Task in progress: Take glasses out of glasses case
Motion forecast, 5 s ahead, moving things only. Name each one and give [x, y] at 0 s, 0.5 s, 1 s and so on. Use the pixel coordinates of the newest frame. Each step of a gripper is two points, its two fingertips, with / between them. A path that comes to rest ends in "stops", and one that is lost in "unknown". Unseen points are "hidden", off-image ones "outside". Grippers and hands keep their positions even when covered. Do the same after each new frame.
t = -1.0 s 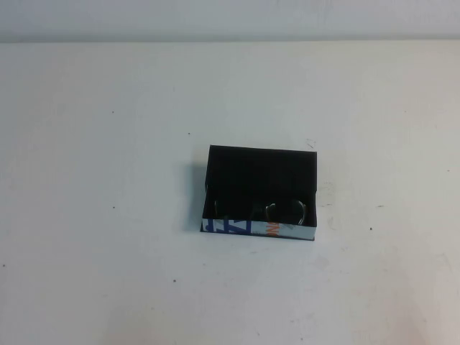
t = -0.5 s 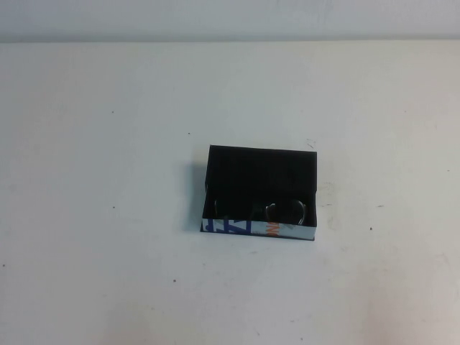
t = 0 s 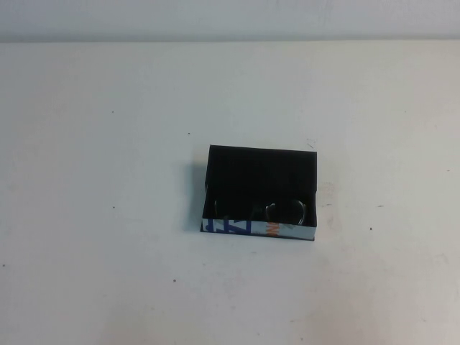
black-framed glasses: [260, 212] [260, 212] [261, 218] [261, 220] [262, 221] [262, 218] [267, 195] [317, 147] [389, 229] [380, 229] [375, 226]
black glasses case with printed front: [259, 193] [259, 193] [261, 200] [261, 202] [262, 202] [262, 200] [261, 198] [260, 189] stops
robot's right gripper: outside [453, 205]/[453, 205] [313, 205]/[314, 202] [262, 211]/[264, 190] [261, 219]/[263, 199] [260, 220]/[262, 200] [263, 212]/[263, 207] [322, 144]/[326, 143] [390, 227]/[394, 227] [372, 225]/[387, 227] [428, 136]/[448, 137]

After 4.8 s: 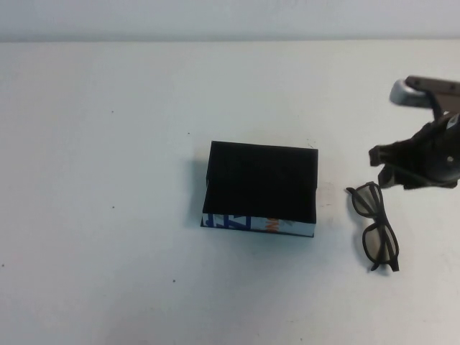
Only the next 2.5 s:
robot's right gripper: [385, 190]/[405, 192] outside outside outside outside unknown

